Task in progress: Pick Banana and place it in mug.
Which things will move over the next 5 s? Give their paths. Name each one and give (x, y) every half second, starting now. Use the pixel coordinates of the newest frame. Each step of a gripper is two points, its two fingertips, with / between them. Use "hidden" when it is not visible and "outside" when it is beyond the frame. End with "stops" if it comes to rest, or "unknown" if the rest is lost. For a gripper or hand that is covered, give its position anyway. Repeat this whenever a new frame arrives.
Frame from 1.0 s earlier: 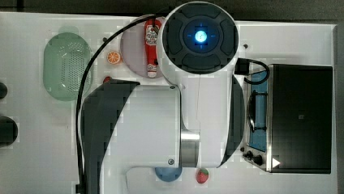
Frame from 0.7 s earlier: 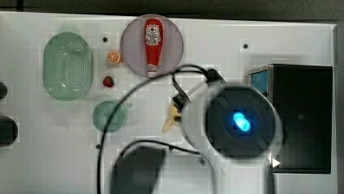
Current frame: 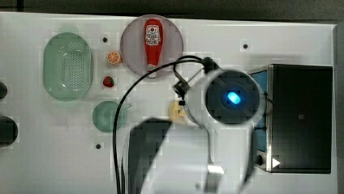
yellow peeled toy banana: (175, 115) hidden hidden hidden hidden hidden hidden (134, 118) (86, 136) (100, 125) (110, 118)
gripper: (206, 117)/(183, 95) (192, 115)/(169, 106) (194, 113)/(172, 109) (193, 120)/(173, 116) (184, 116)/(173, 115) (188, 103)/(177, 101) (182, 97)/(166, 95) (134, 107)/(118, 104) (87, 126)/(73, 123) (104, 123)/(92, 118) (115, 120)/(93, 110)

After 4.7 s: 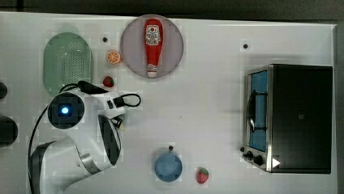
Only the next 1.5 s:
gripper: (113, 119)/(97, 112) (109, 122)/(84, 112) (128, 112)/(102, 97) (198, 105)/(170, 72)

